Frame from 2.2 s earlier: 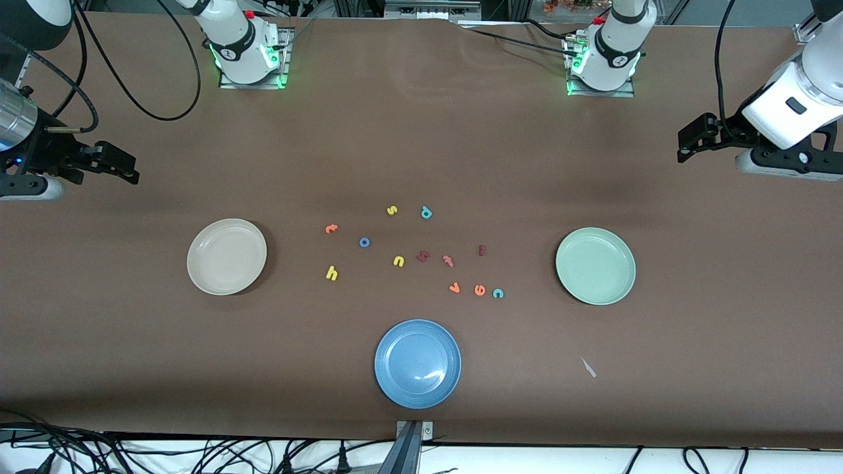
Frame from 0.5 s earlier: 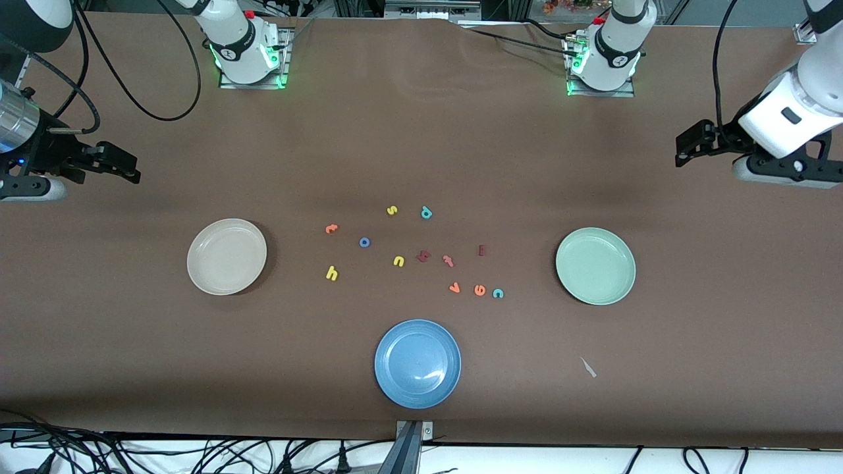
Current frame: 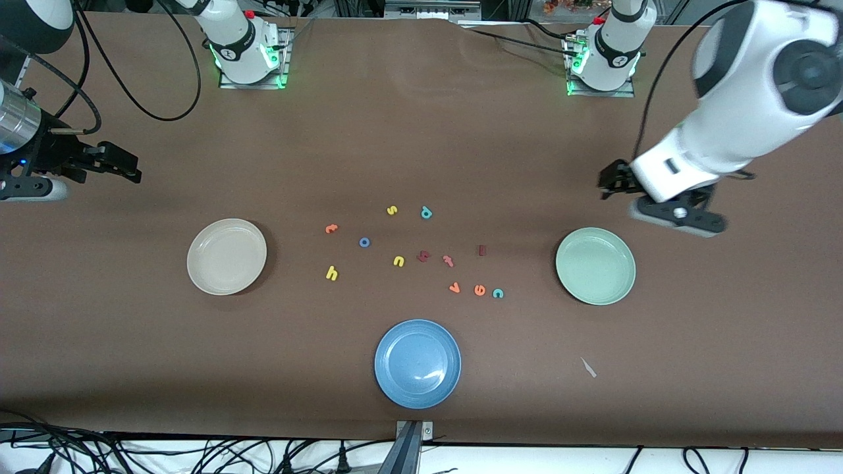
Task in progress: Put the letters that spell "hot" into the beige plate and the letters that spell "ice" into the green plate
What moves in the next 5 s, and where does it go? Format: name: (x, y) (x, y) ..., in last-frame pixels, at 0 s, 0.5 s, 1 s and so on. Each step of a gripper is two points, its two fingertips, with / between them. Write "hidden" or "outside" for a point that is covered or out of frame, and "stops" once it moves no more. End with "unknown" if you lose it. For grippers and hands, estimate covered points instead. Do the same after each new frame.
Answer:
robot's left gripper: (604, 195)/(651, 208) (533, 237)/(574, 254) (506, 255)/(543, 267) (482, 258)/(518, 266) (501, 287)/(538, 294) (492, 297)/(528, 305) (492, 295)/(526, 304) (490, 294)/(508, 297) (489, 293)/(506, 296) stops
robot's right gripper: (88, 179)/(138, 179) (88, 179)/(138, 178) (97, 180)/(146, 180) (159, 202)/(204, 196) (215, 209)/(258, 207) (263, 218)/(302, 223) (309, 235)/(342, 244) (322, 236)/(353, 248) (306, 233)/(333, 251) (324, 224)/(341, 251) (327, 219)/(342, 244)

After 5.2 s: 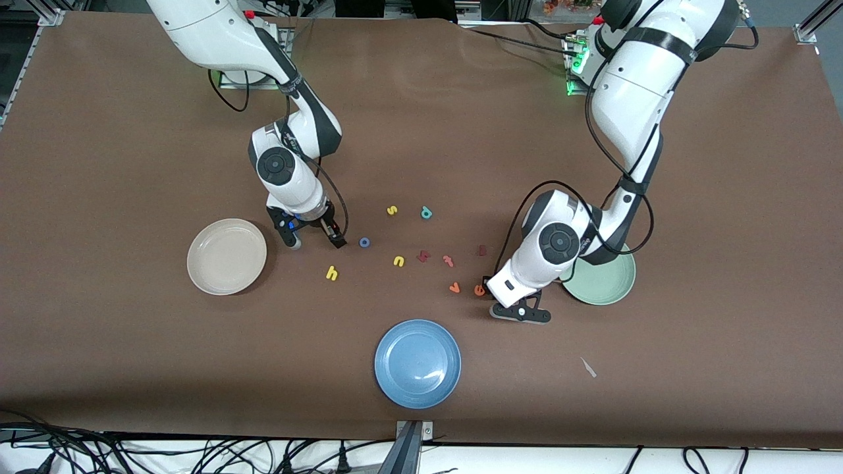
orange letter t: hidden hidden hidden hidden hidden hidden (252, 233) hidden hidden hidden (208, 246)
robot's left gripper: (494, 295)/(503, 296) (531, 277)/(540, 279) (563, 264)/(572, 267) (577, 262)/(586, 265) (571, 260)/(590, 267) (552, 264)/(587, 279) (513, 271)/(547, 287) (474, 268)/(508, 278) (461, 285)/(495, 294) (459, 284)/(492, 295) (466, 287)/(486, 294)
robot's right gripper: (327, 218)/(341, 243) (328, 221)/(340, 239) (330, 224)/(337, 235) (331, 227)/(334, 232) (332, 229)/(335, 234) (308, 221)/(313, 225) (237, 231)/(244, 231) (216, 244)/(223, 242) (216, 252)/(242, 240) (240, 245)/(276, 234) (297, 230)/(332, 232)

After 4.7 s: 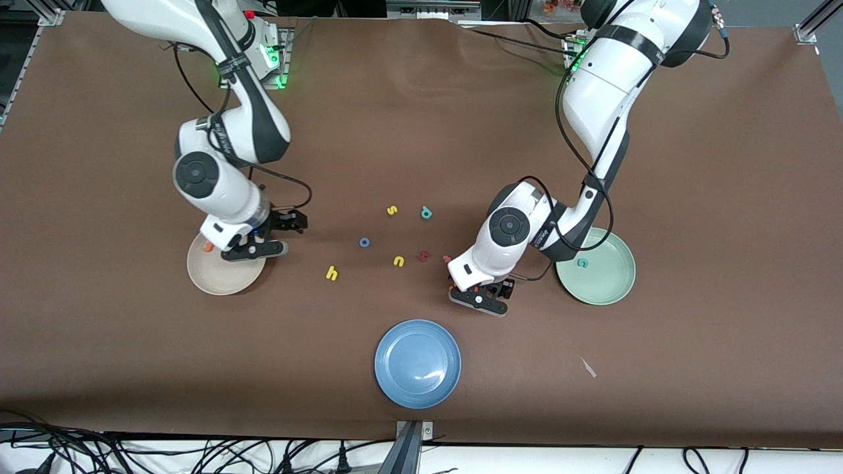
robot's left gripper: (459, 284)/(491, 295) (473, 291)/(483, 294) (480, 293)/(489, 295) (529, 276)/(539, 280) (580, 254)/(589, 259) (589, 254)/(599, 260) (565, 246)/(594, 261) (488, 230)/(523, 238) (479, 244)/(495, 248) (478, 250)/(494, 253) (475, 250)/(489, 253)
robot's right gripper: (263, 236)/(299, 231) (317, 232)/(351, 235) (337, 238)/(371, 240) (349, 240)/(382, 242) (351, 241)/(380, 244) (355, 242)/(377, 244) (357, 242)/(375, 244) (359, 243)/(372, 245) (360, 243)/(370, 245) (355, 245)/(365, 247) (311, 251)/(321, 251)

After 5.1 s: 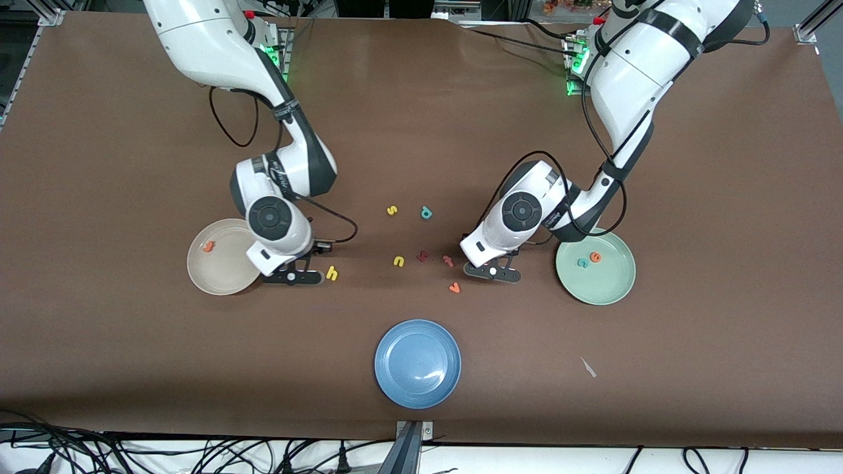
robot's left gripper: (475, 250)/(489, 253) (480, 253)/(483, 253) (518, 267)/(520, 267) (582, 271)/(584, 272) (608, 274)/(611, 275) (593, 268)/(620, 278) (630, 248)/(676, 261) (661, 225)/(712, 236) (672, 174)/(725, 183) (685, 139)/(740, 147) (692, 146)/(746, 152)
robot's right gripper: (303, 252)/(314, 252) (240, 254)/(251, 253) (230, 258)/(246, 253) (240, 258)/(275, 251) (283, 255)/(317, 257) (321, 257)/(351, 269) (323, 260)/(352, 273) (317, 266)/(345, 279) (319, 267)/(342, 279) (324, 271)/(336, 277) (328, 269)/(336, 273)

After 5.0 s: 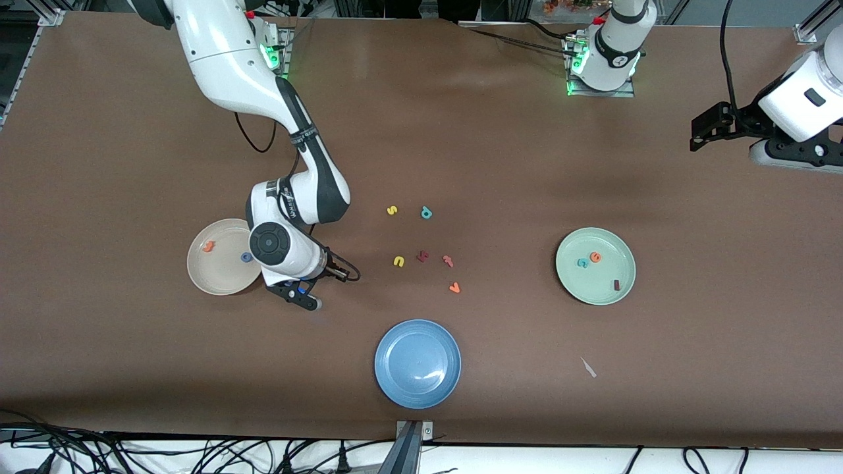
robot's left gripper: (692, 146)/(746, 152) (699, 154)/(754, 159) (707, 151)/(764, 156) (714, 149)/(769, 154) (686, 147)/(741, 155) (682, 164)/(735, 172) (684, 161)/(738, 170) (683, 161)/(738, 170) (699, 163)/(755, 170) (704, 163)/(759, 170) (722, 166)/(777, 171)
robot's right gripper: (328, 269)/(336, 273) (282, 267)/(292, 268) (231, 262)/(241, 260) (214, 260)/(229, 255) (207, 254)/(243, 247) (214, 245)/(252, 240) (215, 240)/(255, 234) (195, 236)/(237, 229) (170, 226)/(213, 213) (120, 200)/(168, 190) (103, 176)/(152, 170)

